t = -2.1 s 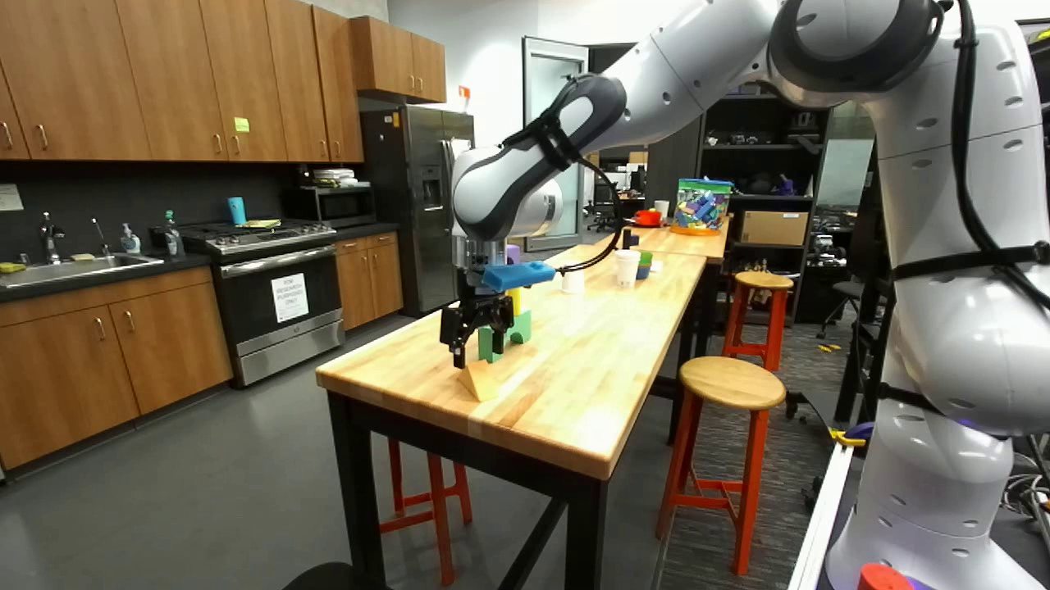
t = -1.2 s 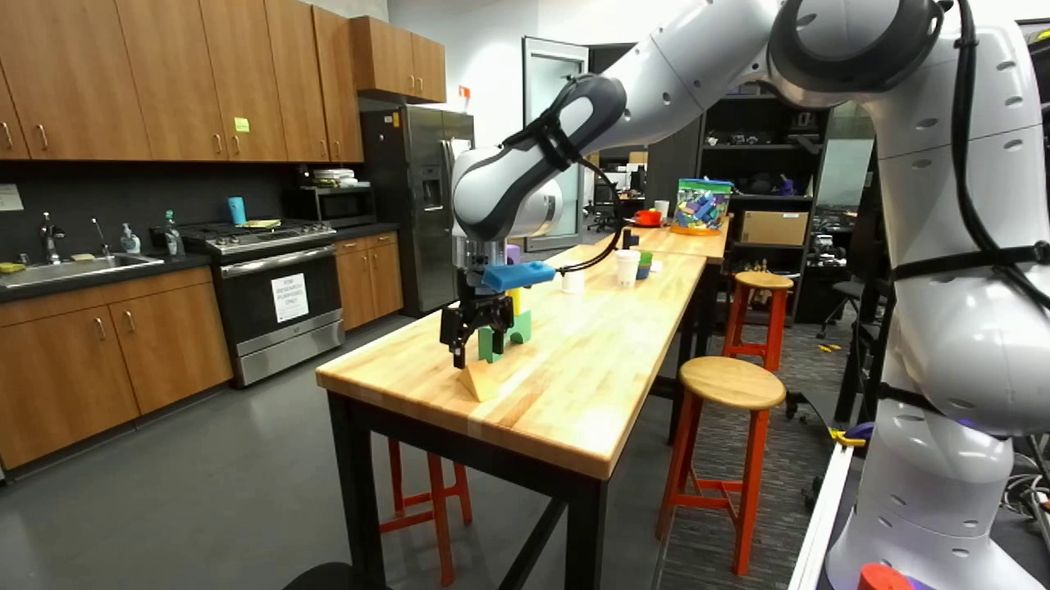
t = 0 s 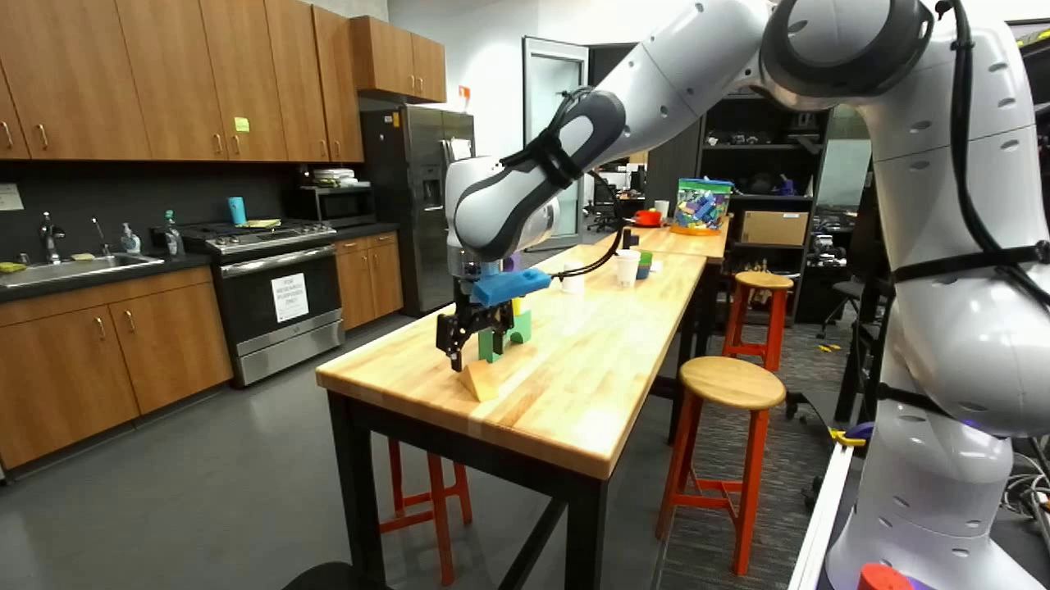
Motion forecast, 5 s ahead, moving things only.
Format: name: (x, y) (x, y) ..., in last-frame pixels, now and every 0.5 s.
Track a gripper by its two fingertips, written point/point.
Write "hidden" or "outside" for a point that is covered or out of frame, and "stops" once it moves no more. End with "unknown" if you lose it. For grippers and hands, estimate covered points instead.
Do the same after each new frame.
orange triangular block: (477, 380) (477, 380) (477, 381) (478, 379) (472, 354) (451, 312) (440, 282) (440, 258) (439, 255) (438, 252) (436, 245)
gripper: (496, 355)/(459, 371) (492, 364)/(454, 380) (484, 368)/(458, 380) (482, 367)/(465, 375) (476, 344)/(460, 352) (453, 299)/(435, 305) (443, 268)/(425, 273) (442, 244)/(424, 249) stops

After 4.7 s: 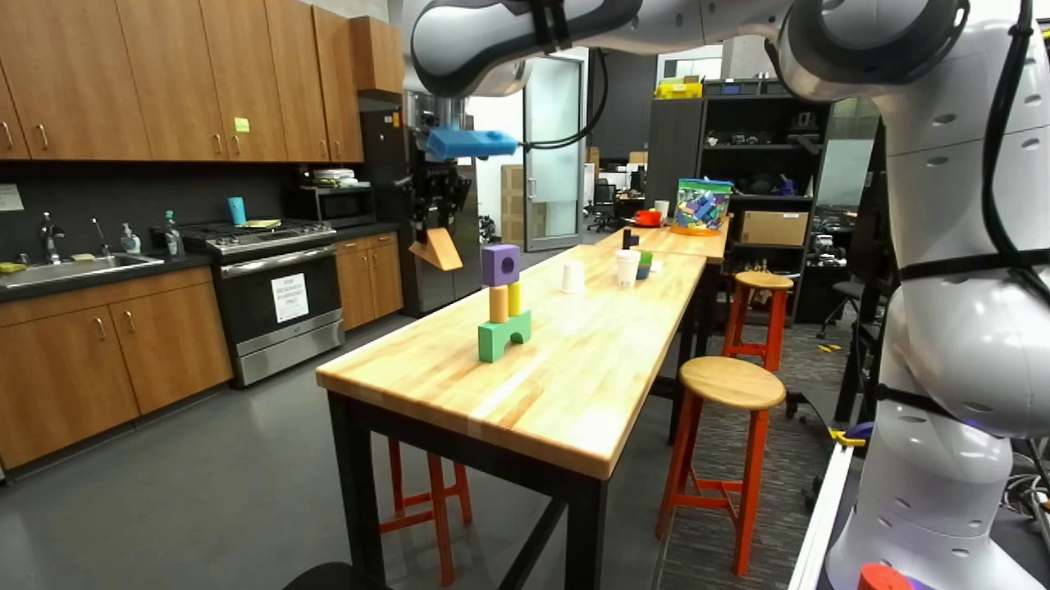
orange triangular block: (438, 251) (436, 235) (448, 208) (468, 208) stops
gripper: (442, 239)/(423, 243) (439, 223)/(420, 226) (458, 197)/(438, 198) (479, 198)/(459, 198) (480, 198)/(460, 198) (480, 198)/(460, 198) (480, 198)/(460, 198) (480, 199)/(459, 199) (471, 204)/(451, 201) (475, 202)/(457, 198) (478, 202)/(462, 197)

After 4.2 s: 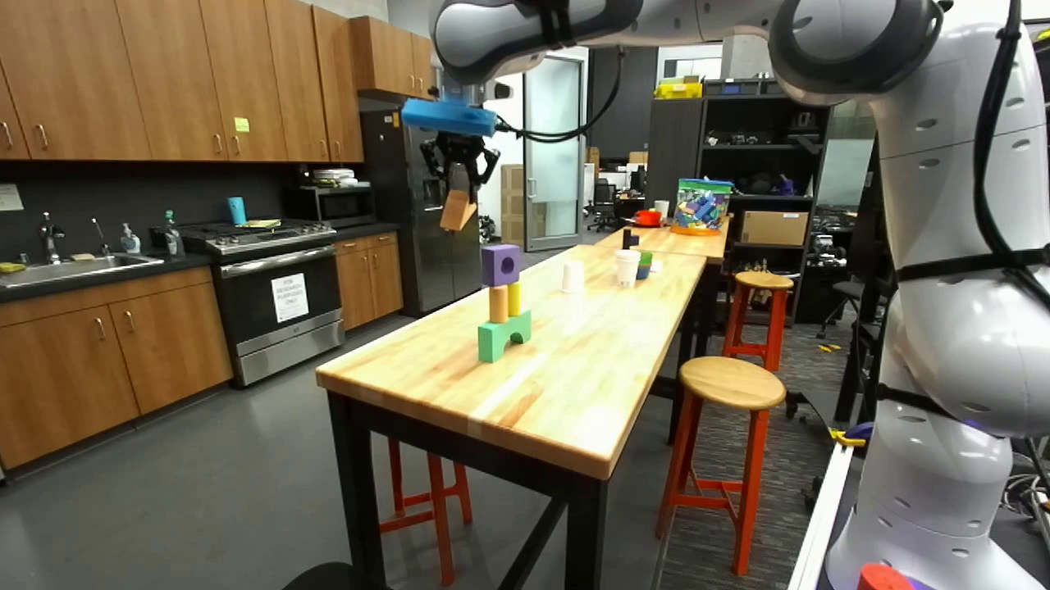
orange triangular block: (458, 211) (460, 210) (461, 209) (466, 207) (483, 208) (496, 206) (501, 204) (506, 203) (510, 202) (505, 200) (499, 198)
gripper: (471, 203)/(452, 200) (478, 202)/(461, 197) (478, 202)/(462, 197) (480, 201)/(463, 196) (499, 202)/(485, 196) (511, 199)/(499, 195) (507, 206)/(494, 202) (527, 200)/(515, 197) (525, 196)/(511, 193) (518, 197)/(505, 194) (511, 192)/(497, 189)

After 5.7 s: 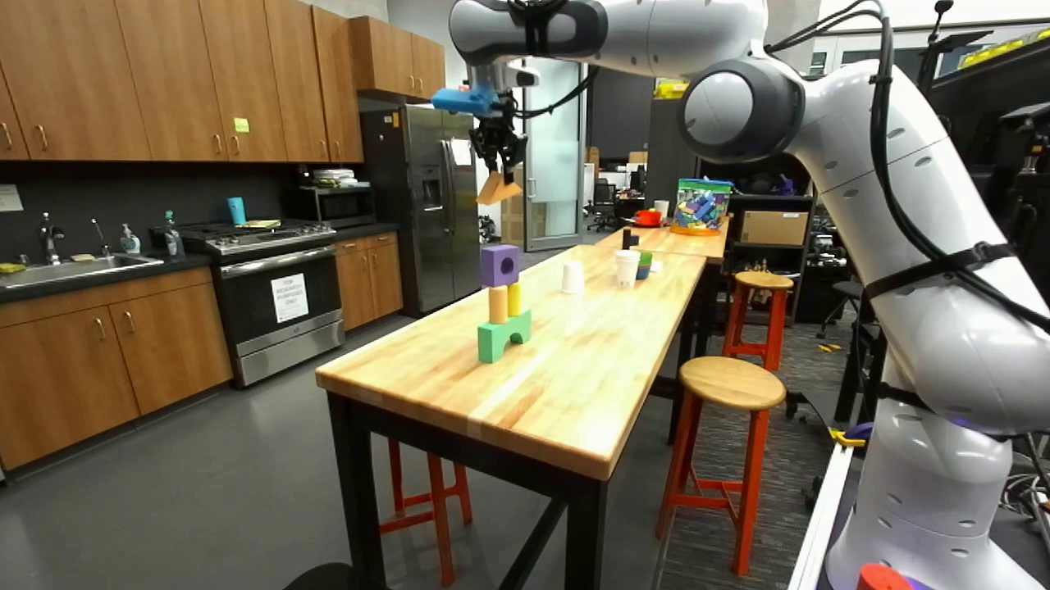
orange triangular block: (497, 190) (499, 188) (499, 188) (499, 187) (497, 173) (504, 159) (507, 159) (507, 167) (504, 177) stops
gripper: (509, 184)/(496, 180) (511, 183)/(498, 179) (510, 182)/(497, 178) (511, 182)/(498, 178) (508, 166)/(495, 161) (518, 153)/(505, 148) (521, 152)/(507, 148) (519, 160)/(506, 156) (516, 169)/(503, 165) (515, 176)/(502, 171) (514, 178)/(502, 173)

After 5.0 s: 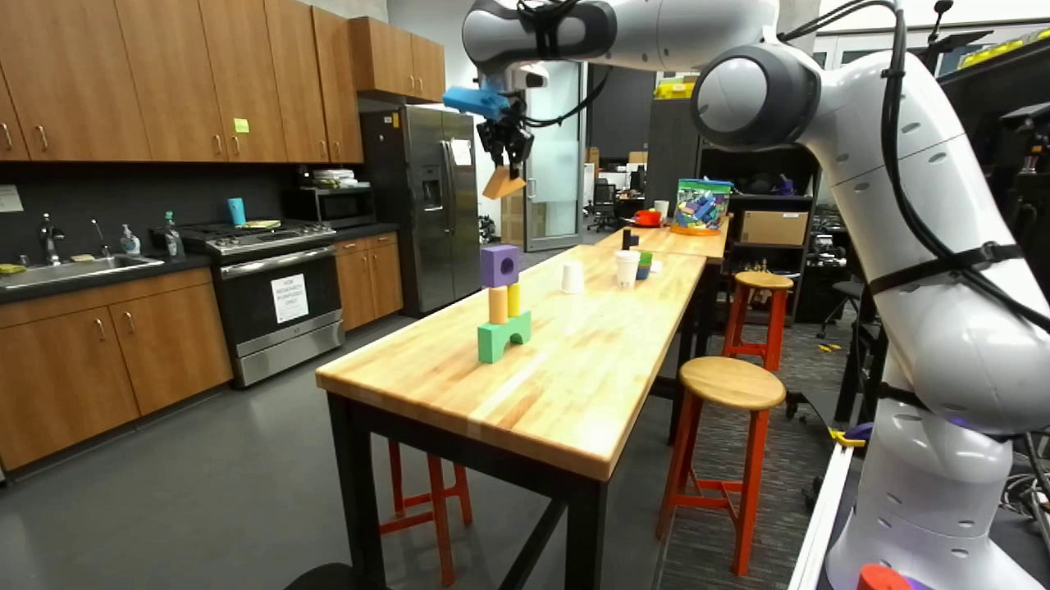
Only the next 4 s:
orange triangular block: (502, 184) (502, 184) (502, 184) (502, 193) (502, 203) (503, 209) (505, 213) stops
gripper: (514, 178)/(502, 173) (514, 178)/(502, 173) (514, 178)/(502, 173) (514, 180)/(501, 176) (514, 196)/(501, 193) (514, 201)/(501, 197) (519, 206)/(505, 203) (527, 211)/(513, 209) (516, 213)/(502, 210)

